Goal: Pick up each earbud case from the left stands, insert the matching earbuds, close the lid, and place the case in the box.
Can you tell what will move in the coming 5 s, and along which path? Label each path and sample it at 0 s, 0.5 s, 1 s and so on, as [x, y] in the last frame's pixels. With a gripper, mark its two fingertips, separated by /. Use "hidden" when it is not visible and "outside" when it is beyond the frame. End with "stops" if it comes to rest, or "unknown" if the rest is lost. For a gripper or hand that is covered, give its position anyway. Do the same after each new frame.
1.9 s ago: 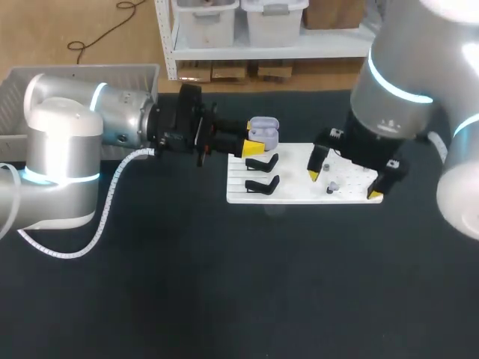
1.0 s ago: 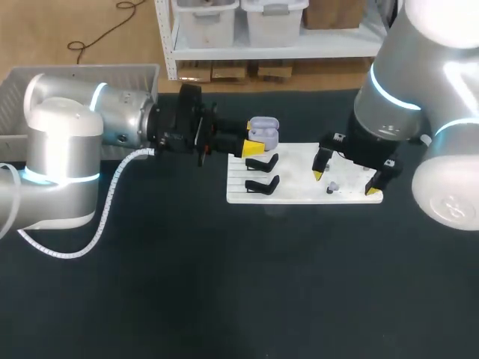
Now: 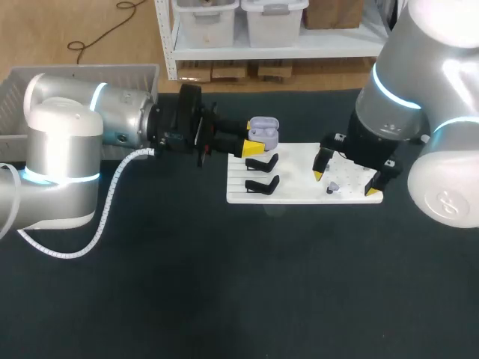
purple earbud: [333, 187] [333, 187] [333, 187] [333, 187] [333, 187] [333, 187] [333, 188] [336, 183] [340, 167] [322, 149] [291, 135]
robot's right gripper: [321, 179]/[366, 192] [321, 179]/[366, 192] [323, 181]/[362, 193] [332, 185]/[352, 191] [329, 187]/[345, 191] [330, 186]/[342, 190] [330, 189]/[340, 192] [331, 188]/[340, 190] [339, 171]/[348, 172] [321, 143]/[331, 141] [287, 138]/[296, 135]

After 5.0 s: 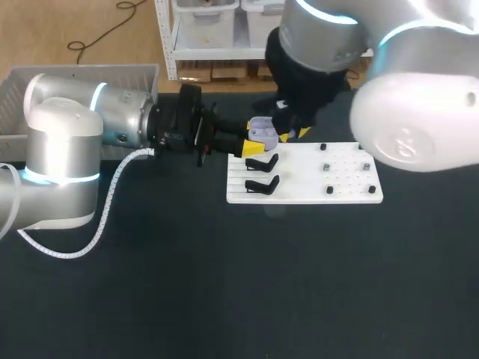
purple earbud: [291, 135] [275, 127] [265, 124] [261, 124] [260, 126] [258, 129] [257, 132] [257, 132] [257, 132] hidden hidden
robot's right gripper: [287, 138]/[296, 135] [271, 128]/[280, 125] [260, 126]/[269, 124] [256, 126]/[265, 124] [256, 129]/[265, 127] [253, 130]/[262, 128] [243, 128]/[272, 121] [265, 94]/[316, 98] [273, 114]/[321, 121] [266, 127]/[315, 130] [268, 105]/[318, 112]

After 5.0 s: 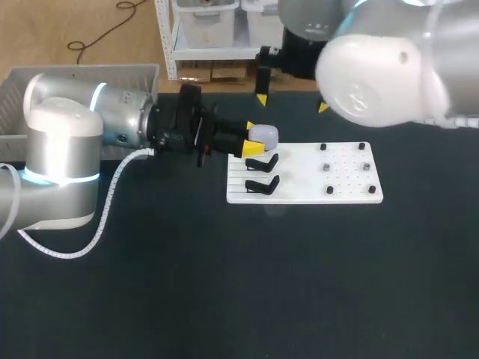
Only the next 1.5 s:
purple earbud case: [263, 138] [244, 116] [167, 69] [100, 68]
robot's left gripper: [265, 136]/[263, 146] [248, 118]/[248, 126] [165, 70]/[167, 77] [92, 70]/[98, 76]
robot's right gripper: [269, 103]/[319, 109] [292, 95]/[346, 97] [311, 102]/[363, 105] [310, 102]/[363, 105]

